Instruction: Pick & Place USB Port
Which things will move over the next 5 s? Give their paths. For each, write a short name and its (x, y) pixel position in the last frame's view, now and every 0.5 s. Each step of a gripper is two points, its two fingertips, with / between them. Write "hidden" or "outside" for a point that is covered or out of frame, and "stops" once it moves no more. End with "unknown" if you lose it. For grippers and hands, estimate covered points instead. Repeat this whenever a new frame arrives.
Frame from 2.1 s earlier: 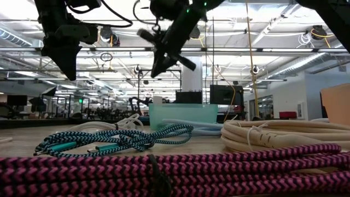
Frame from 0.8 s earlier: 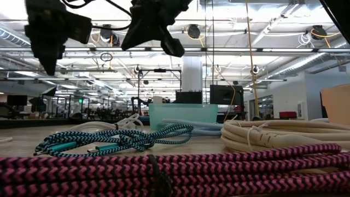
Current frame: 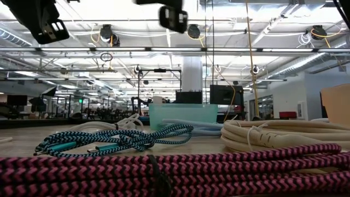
pink and black braided cable: (167, 175) (167, 175) (167, 175) (166, 175) (162, 173) (132, 130) (151, 41) (182, 73) (204, 84) (183, 94) (172, 99)
teal and black braided cable: (114, 141) (114, 141) (114, 141) (114, 141) (115, 140) (137, 138) (116, 137) stops
robot's left gripper: (36, 32)/(35, 31) (38, 33)/(38, 33) (54, 39)/(53, 39) (59, 44)/(59, 43) (60, 51)/(60, 50) (59, 52)/(59, 52) (65, 54)/(65, 53) (71, 55)/(70, 54) (77, 56)/(77, 56) (84, 52)/(83, 52) (73, 52)/(73, 52)
robot's right gripper: outside outside outside/(241, 36) (259, 40)/(229, 85) (345, 154)/(284, 169) (229, 92)/(229, 93) (179, 35)/(179, 36) (207, 61)/(207, 62) (210, 79)/(210, 79) (189, 94)/(189, 94) (174, 97)/(174, 98)

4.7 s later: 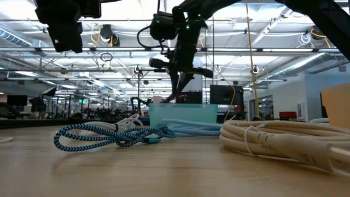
pink and black braided cable: (174, 98) (171, 99) (171, 115) (171, 120) (171, 125) stops
robot's left gripper: (80, 52)/(80, 51) (73, 53)/(73, 52) (73, 54)/(73, 53) (69, 55)/(69, 55) (71, 55)/(70, 55) (71, 55)/(71, 55) (71, 56)/(71, 55) (75, 57)/(74, 56) (91, 42)/(92, 41) (111, 30)/(112, 28) (109, 24)/(109, 22)
robot's right gripper: (178, 94)/(179, 94) (172, 96)/(173, 96) (175, 108)/(176, 109) (172, 112)/(175, 112) (165, 111)/(172, 112) (166, 105)/(175, 107) (165, 78)/(172, 81) (152, 36)/(159, 44) (171, 13)/(175, 24) outside/(193, 8) outside

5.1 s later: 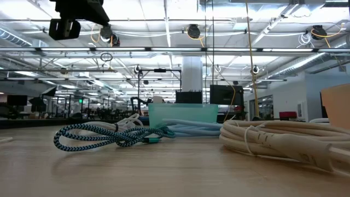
light blue coiled cable: (194, 128) (194, 128) (194, 128) (194, 128) (194, 128) (194, 128) (194, 128) (194, 128) (193, 128) (199, 113) hidden
robot's left gripper: (107, 23)/(107, 21) (99, 14)/(100, 11) (133, 24)/(133, 21) (159, 40)/(160, 38) (129, 46)/(129, 44) (92, 62)/(92, 62) (73, 75)/(72, 75) (61, 81)/(60, 81) (50, 84)/(49, 84) (48, 85)/(46, 85) (55, 83)/(53, 83)
robot's right gripper: outside outside outside (243, 26)/(248, 39) (235, 78)/(244, 85) (215, 94)/(226, 96) (225, 106)/(236, 106) (214, 116)/(225, 116) (215, 131)/(225, 131) (223, 124)/(226, 124) (263, 43)/(266, 43)

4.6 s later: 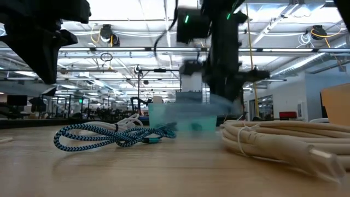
robot's left gripper: (50, 85)/(48, 85) (55, 83)/(53, 83) (52, 83)/(50, 83) (42, 84)/(40, 84) (61, 81)/(60, 80) (69, 83)/(69, 82) (68, 83)/(68, 82) (74, 84)/(74, 83) (81, 84)/(81, 83) (94, 79)/(95, 78) (99, 78)/(100, 78)
robot's right gripper: (225, 111)/(228, 111) (293, 28)/(297, 28) outside outside outside outside outside outside outside outside outside

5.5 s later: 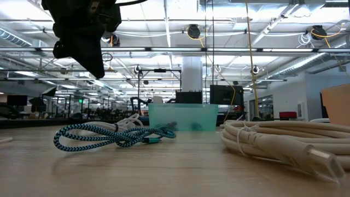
cream coiled cable: (245, 126) (245, 126) (245, 126) (245, 126) (245, 126) (245, 126) (245, 126) (245, 123) (246, 106) (247, 90) (259, 70)
robot's left gripper: (101, 78)/(102, 77) (115, 69)/(116, 68) (121, 70)/(122, 68) (117, 73)/(118, 72) (107, 82)/(107, 81) (114, 82)/(114, 82) (102, 85)/(101, 84) (97, 86)/(96, 86) (96, 87)/(96, 86) (97, 87)/(97, 86) (103, 85)/(103, 84)
robot's right gripper: outside (314, 9)/(330, 27) (262, 49)/(273, 56) (240, 83)/(246, 86) (248, 105)/(254, 106) (259, 96)/(263, 96) (258, 105)/(270, 104) (256, 119)/(272, 118) (262, 128)/(275, 128) (267, 126)/(269, 126) (275, 72)/(278, 72)

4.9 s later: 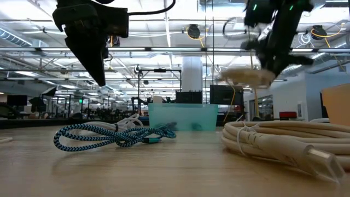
beige coiled HDMI cable: (293, 147) (293, 147) (293, 147) (293, 147) (290, 147) (287, 147) (280, 147) stops
cream coiled cable: (247, 77) (306, 43) hidden hidden hidden hidden hidden hidden hidden hidden hidden
orange plastic bin: (339, 107) (339, 107) (339, 107) (339, 107) (336, 107) (331, 107) (338, 106) stops
robot's left gripper: (103, 85)/(102, 85) (108, 79)/(107, 78) (119, 64)/(120, 63) (118, 58)/(118, 57) (110, 55)/(111, 53) (109, 55)/(110, 53) (112, 56)/(112, 54) (114, 55)/(115, 53) (147, 20)/(148, 17) outside (95, 8)/(94, 5)
robot's right gripper: (265, 82)/(266, 83) (341, 43)/(344, 43) outside outside outside outside outside outside outside outside outside/(183, 8)

